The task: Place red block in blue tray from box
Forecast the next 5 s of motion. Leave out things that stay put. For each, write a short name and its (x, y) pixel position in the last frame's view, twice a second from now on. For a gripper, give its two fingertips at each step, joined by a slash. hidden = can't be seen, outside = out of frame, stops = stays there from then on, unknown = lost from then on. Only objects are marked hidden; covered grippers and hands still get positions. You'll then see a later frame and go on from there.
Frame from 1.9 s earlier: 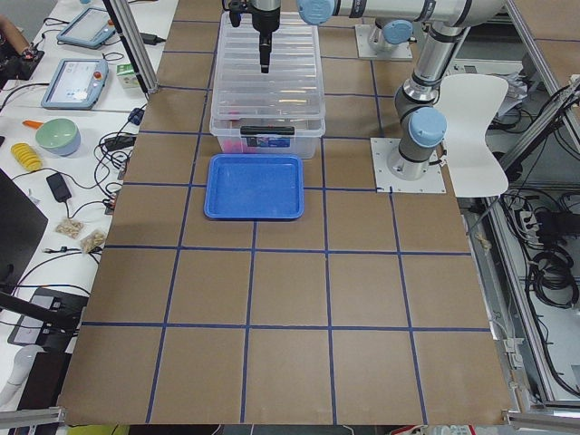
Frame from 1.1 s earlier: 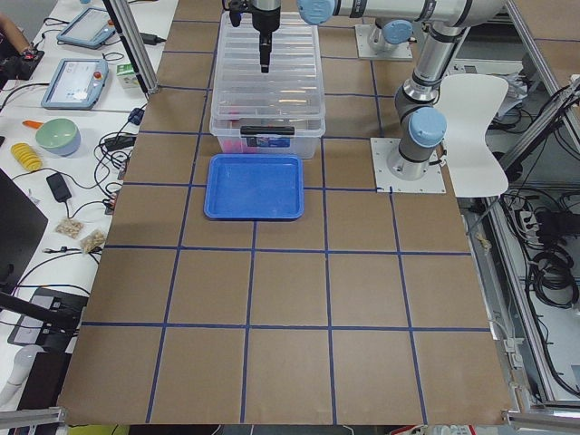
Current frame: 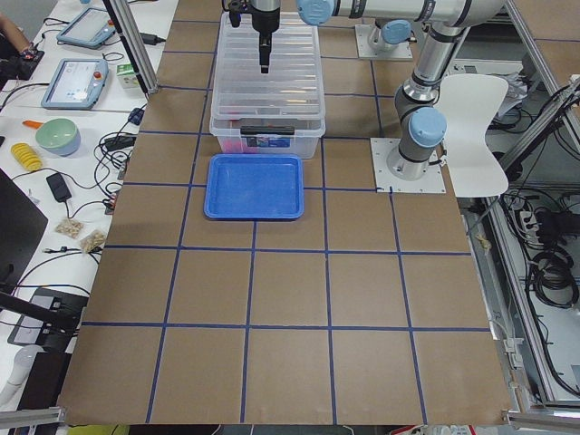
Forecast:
clear plastic box lid: (268, 57) (268, 56) (268, 56) (268, 52) (269, 46) (269, 39) (269, 36) (269, 33) stops
robot's right gripper: (263, 12)/(266, 1) (264, 17)/(266, 5) (263, 18)/(265, 7) (262, 14)/(264, 3) (262, 10)/outside (263, 4)/outside outside outside stops

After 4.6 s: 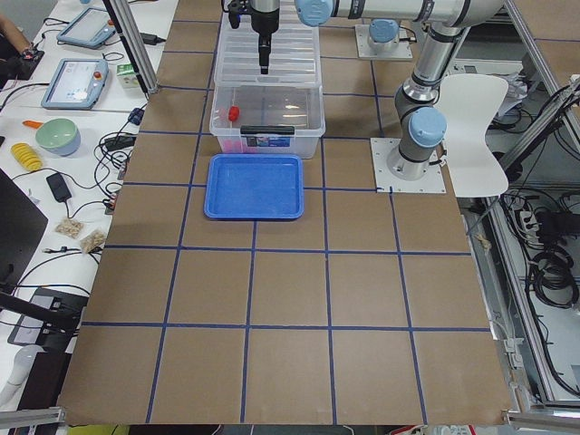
robot's left gripper: (265, 74)/(266, 56) (265, 74)/(266, 55) (266, 78)/(272, 60) (264, 91)/(280, 76) (265, 107)/(286, 97) (269, 116)/(291, 108) (270, 122)/(292, 116) (270, 127)/(291, 121) (270, 132)/(291, 126) (269, 134)/(291, 129) (266, 136)/(288, 132)

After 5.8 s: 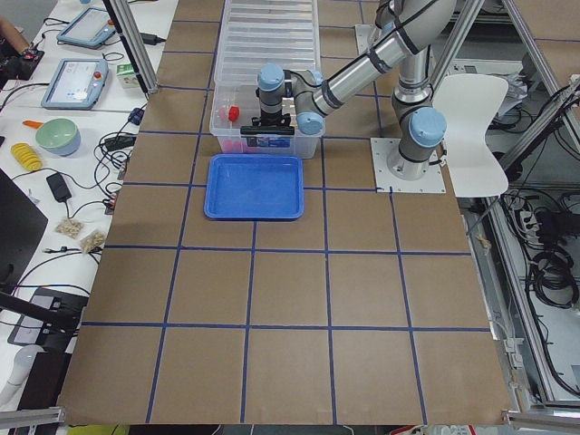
clear plastic box lid: (269, 29) (269, 29) (269, 29) (269, 29) (269, 29) (269, 29) (269, 29) (269, 29) (269, 29) (269, 33) (269, 42)
red block: hidden hidden hidden (268, 124) (264, 108) (263, 118) (264, 147) (265, 175) (261, 188) (258, 192) (256, 194)
robot's left gripper: (264, 135)/(282, 133) (267, 136)/(276, 135) (266, 135)/(274, 134) (263, 132)/(272, 131) (260, 111)/(268, 108) (262, 118)/(270, 112) (269, 154)/(275, 146) (265, 180)/(269, 172) (262, 192)/(266, 184) (259, 197)/(262, 189) (256, 198)/(258, 188)
robot's right gripper: outside outside outside outside outside outside outside outside outside outside (278, 4)/outside

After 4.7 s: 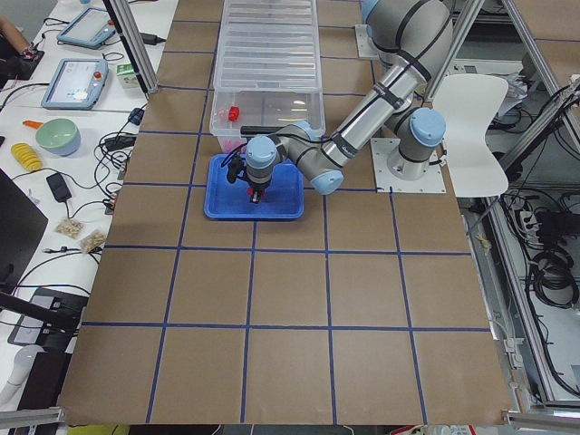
clear plastic box lid: (269, 34) (269, 48) (269, 56) (269, 62) (268, 68) stops
robot's left gripper: (258, 197)/(260, 189) (253, 200)/(256, 182) (249, 191)/(255, 168) (250, 157)/(256, 135) (257, 105)/(262, 86) (263, 88)/(266, 69) (260, 77)/(262, 58) (264, 70)/(266, 52) stops
robot's right gripper: outside (277, 7)/outside (274, 16)/(277, 6) (273, 18)/(276, 8) (269, 11)/(272, 2) outside outside stops

